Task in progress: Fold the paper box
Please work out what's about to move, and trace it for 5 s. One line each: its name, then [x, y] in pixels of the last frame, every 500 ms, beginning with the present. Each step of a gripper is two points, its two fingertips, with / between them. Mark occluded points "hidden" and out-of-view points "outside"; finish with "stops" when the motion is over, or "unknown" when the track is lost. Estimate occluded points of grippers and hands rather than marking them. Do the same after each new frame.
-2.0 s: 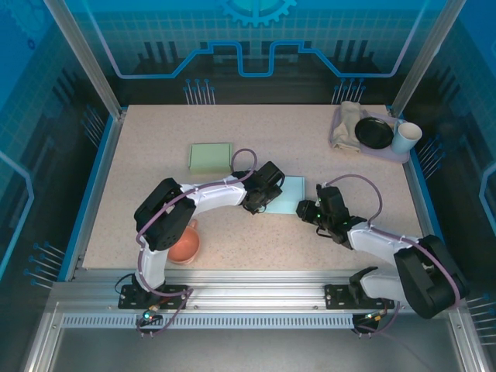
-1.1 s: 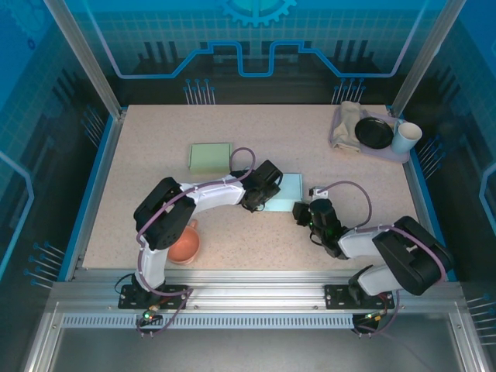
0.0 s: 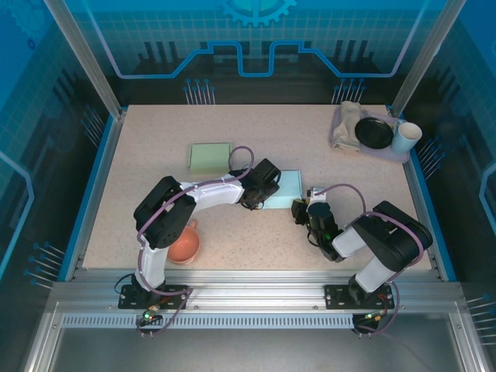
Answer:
light blue paper box: [280, 189] [279, 187] [278, 184] [276, 184] [273, 186] [269, 188] [269, 194] [268, 198] stops
robot's left gripper: [255, 201]/[270, 189] [255, 198]/[270, 187] [256, 196]/[270, 185] [255, 196]/[270, 185] [254, 195]/[267, 184] [254, 197]/[269, 186] [250, 212]/[271, 203] [244, 190]/[267, 186] [249, 170]/[270, 172] [268, 176]/[285, 177] [274, 179]/[290, 179]
robot's right gripper: [296, 201]/[303, 201] [294, 199]/[302, 199] [295, 193]/[306, 194] [293, 193]/[301, 194] [290, 191]/[297, 193] [291, 189]/[298, 191] [296, 192]/[304, 195] [303, 197]/[303, 197] [296, 199]/[296, 199] stops

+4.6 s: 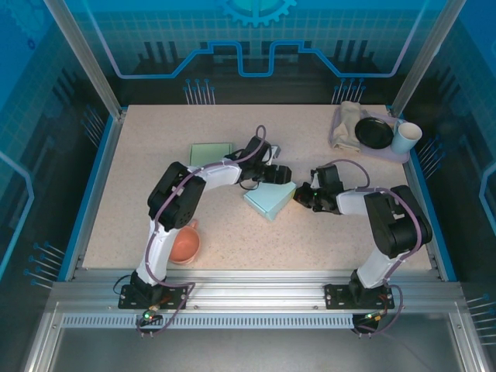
light blue paper box: [270, 195] [272, 198] [274, 200] [275, 202] [276, 202] [277, 202] [277, 202] [280, 202] [282, 202] [288, 202] [294, 202]
robot's left gripper: [273, 178]/[289, 179] [271, 180]/[288, 180] [253, 182]/[272, 179] [250, 202]/[270, 199] [253, 207]/[272, 204] [255, 210]/[275, 208] [255, 210]/[276, 208] [261, 211]/[281, 206] [263, 210]/[283, 204] [271, 206]/[292, 201] [255, 200]/[278, 196]
robot's right gripper: [294, 197]/[294, 197] [295, 197]/[295, 197] [303, 198]/[303, 198] [299, 217]/[299, 217] [291, 224]/[291, 224] [290, 226]/[290, 226] [289, 227]/[289, 227] [286, 226]/[286, 226] [288, 226]/[288, 226] [299, 224]/[302, 226] [310, 199]/[328, 200]

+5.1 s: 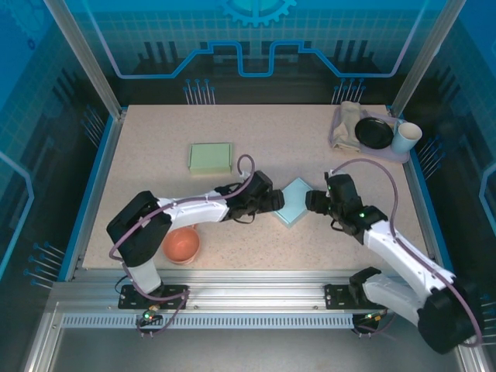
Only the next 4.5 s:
light blue paper box: [295, 202] [296, 201] [296, 185] [291, 174] [285, 165] stops
robot's left gripper: [256, 204]/[278, 201] [270, 215]/[291, 210] [273, 185]/[289, 179] [266, 162]/[282, 157] [252, 158]/[275, 154] [227, 143]/[254, 141] [179, 152]/[206, 150] [149, 178]/[175, 172] [161, 176]/[186, 175] [163, 175]/[188, 174]
robot's right gripper: [311, 196]/[329, 197] [306, 184]/[324, 185] [305, 182]/[318, 186] [297, 162]/[308, 168] [298, 159]/[311, 164] [318, 159]/[343, 162] [324, 177]/[350, 176] [321, 174]/[346, 170] stops

